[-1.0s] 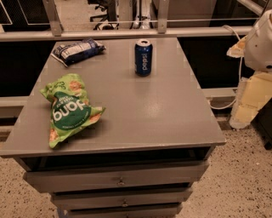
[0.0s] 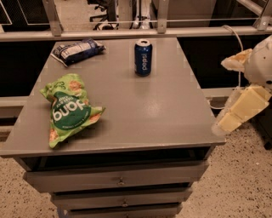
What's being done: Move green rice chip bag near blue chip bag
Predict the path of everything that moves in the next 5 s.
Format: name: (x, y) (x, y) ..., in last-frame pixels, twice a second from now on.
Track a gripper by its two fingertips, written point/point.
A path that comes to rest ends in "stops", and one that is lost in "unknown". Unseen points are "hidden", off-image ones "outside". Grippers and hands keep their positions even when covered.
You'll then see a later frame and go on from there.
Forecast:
green rice chip bag: (71, 109) (71, 109) (71, 109) (71, 109) (71, 109) (71, 109) (71, 109) (67, 108) (62, 106) (56, 106) (55, 99)
robot gripper: (216, 131)/(222, 63) (184, 137)/(199, 70) (153, 143)/(177, 77) (123, 146)/(155, 83) (97, 142)/(133, 86) (76, 141)/(113, 86) (59, 141)/(99, 89) (54, 138)/(91, 94) (57, 124)/(75, 103) (60, 113)/(68, 104) (58, 103)/(63, 98)

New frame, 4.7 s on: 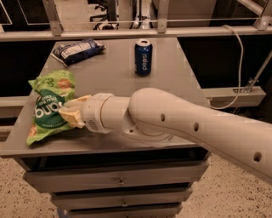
green rice chip bag: (54, 106) (55, 96) (56, 89) (57, 82) (59, 75) (60, 72) (62, 71) stops
robot gripper: (59, 110)/(65, 104) (57, 100)/(62, 95) (57, 92)/(61, 88) (57, 86)/(61, 82) (57, 79)/(61, 76) (58, 77)/(62, 74) (59, 76)/(63, 73) (60, 76)/(64, 73) (61, 77)/(65, 74) (55, 82)/(72, 74) (36, 92)/(93, 71)

